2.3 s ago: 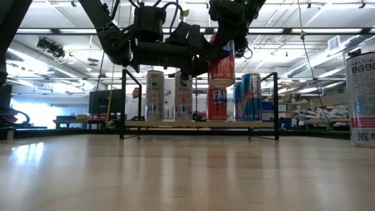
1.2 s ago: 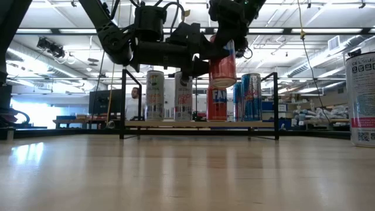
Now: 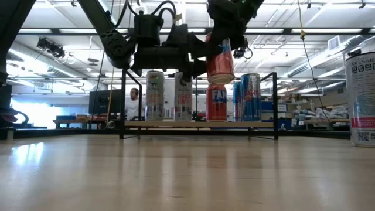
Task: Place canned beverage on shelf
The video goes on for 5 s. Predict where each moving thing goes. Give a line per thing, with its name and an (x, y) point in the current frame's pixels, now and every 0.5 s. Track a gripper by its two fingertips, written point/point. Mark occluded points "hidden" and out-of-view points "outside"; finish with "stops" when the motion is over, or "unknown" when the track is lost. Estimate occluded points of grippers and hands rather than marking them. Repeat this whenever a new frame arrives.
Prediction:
red Fanta can: (220, 58) (220, 58) (222, 59) (222, 57) (236, 64) (229, 61) (223, 74) (222, 90) (222, 95) (222, 97) (222, 98)
robot's left gripper: (219, 62)/(221, 47) (219, 62)/(222, 50) (218, 66)/(222, 55) (218, 64)/(220, 52) (212, 63)/(212, 48) (211, 55)/(209, 40) (196, 19)/(187, 1) (187, 8)/outside (186, 11)/outside stops
robot's right gripper: (210, 52)/(216, 59) (210, 52)/(216, 58) (212, 52)/(217, 59) (215, 51)/(220, 58) (229, 61)/(235, 62) (219, 54)/(225, 59) (211, 66)/(218, 70) (213, 85)/(221, 86) (214, 90)/(221, 91) (212, 89)/(220, 91) (210, 87)/(219, 90)

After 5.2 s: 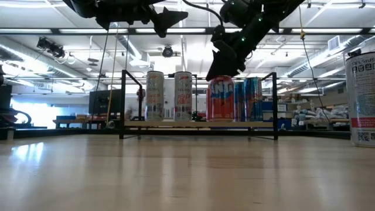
robot's right gripper: (207, 80)/(216, 83) (215, 61)/(222, 67) (228, 67)/(231, 71) (227, 81)/(228, 82) (227, 84)/(228, 84) (235, 58)/(236, 59) (250, 67)/(251, 67) (253, 69)/(254, 69) (252, 76)/(253, 76) stops

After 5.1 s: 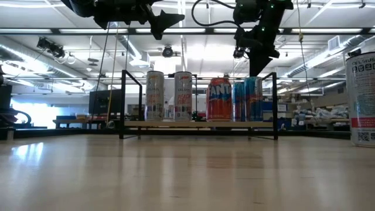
robot's right gripper: (252, 78)/(253, 78) (256, 76)/(258, 76) (258, 77)/(260, 77) (258, 77)/(260, 78) (257, 77)/(258, 77) (254, 76)/(256, 77) (255, 68)/(256, 69) (267, 52)/(268, 53) (280, 37)/(282, 39) (315, 39)/(315, 41) (314, 29)/(313, 32)

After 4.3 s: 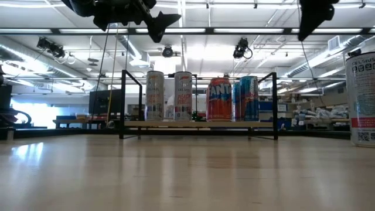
robot's right gripper: (298, 40)/(299, 41) (315, 32)/(315, 35) (311, 30)/(310, 32) (317, 32)/(316, 35) (338, 32)/(330, 40) (333, 35)/(326, 42) (322, 27)/(314, 36) (354, 25)/(337, 37) outside/(331, 39) (349, 17)/(307, 36) outside/(287, 21)

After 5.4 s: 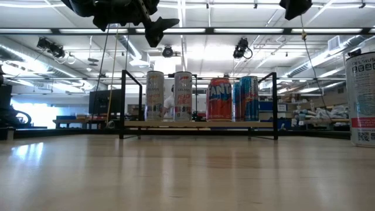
white Celsius can with red stripe: (367, 100) (367, 100) (367, 100) (367, 100) (367, 100) (358, 96) (322, 90) (264, 85) (206, 81) (189, 82) (186, 86)
robot's left gripper: (178, 20)/outside (178, 20)/outside (176, 25)/outside (175, 26)/outside (176, 26)/outside (176, 28)/outside (176, 45)/(175, 21) (172, 34)/(167, 6) (154, 37)/(152, 16) (148, 43)/(149, 24) (148, 43)/(149, 24)
robot's right gripper: outside/(288, 20) outside/(338, 41) outside/(348, 57) outside/(358, 75) outside/(354, 82) outside/(354, 80) (324, 59)/(317, 72) (243, 54)/(243, 66) (204, 57)/(209, 67) (191, 62)/(197, 69) (191, 67)/(197, 72)

